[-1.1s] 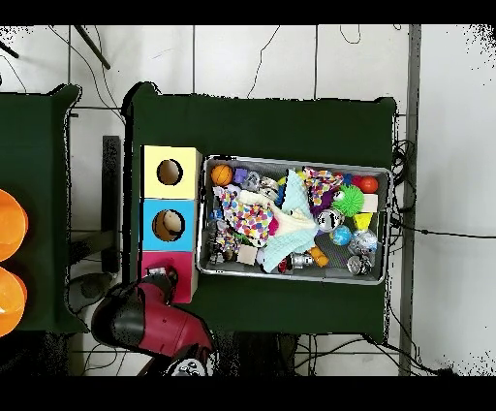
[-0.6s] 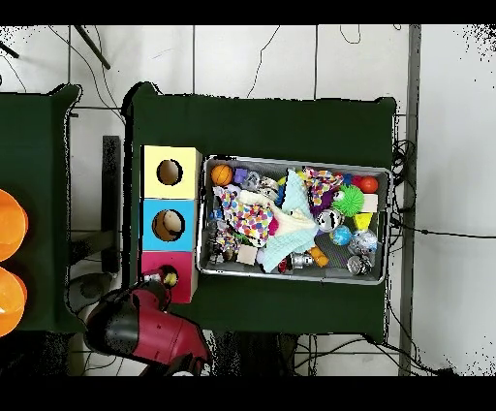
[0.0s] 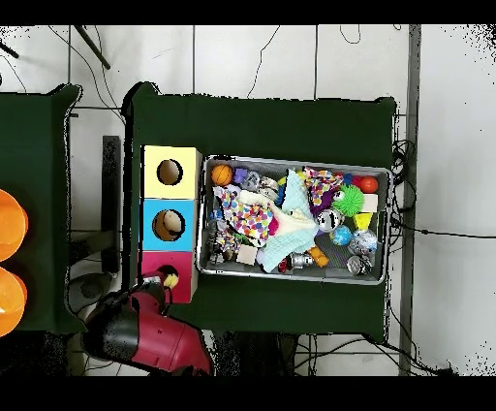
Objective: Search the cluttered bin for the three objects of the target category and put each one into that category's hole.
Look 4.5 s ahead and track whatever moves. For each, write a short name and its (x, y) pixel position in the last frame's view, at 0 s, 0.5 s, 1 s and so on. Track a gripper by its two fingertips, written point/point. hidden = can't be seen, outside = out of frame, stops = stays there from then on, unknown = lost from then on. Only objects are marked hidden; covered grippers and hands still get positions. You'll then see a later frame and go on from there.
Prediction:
gripper: (170, 281)/(170, 281) (170, 281)/(170, 281) (174, 281)/(174, 282) (173, 270)/(175, 281) (173, 269)/(175, 282) (173, 274)/(175, 280) (175, 281)/(175, 281) (167, 286)/(167, 286) (147, 319)/(147, 319) (203, 305)/(203, 305)

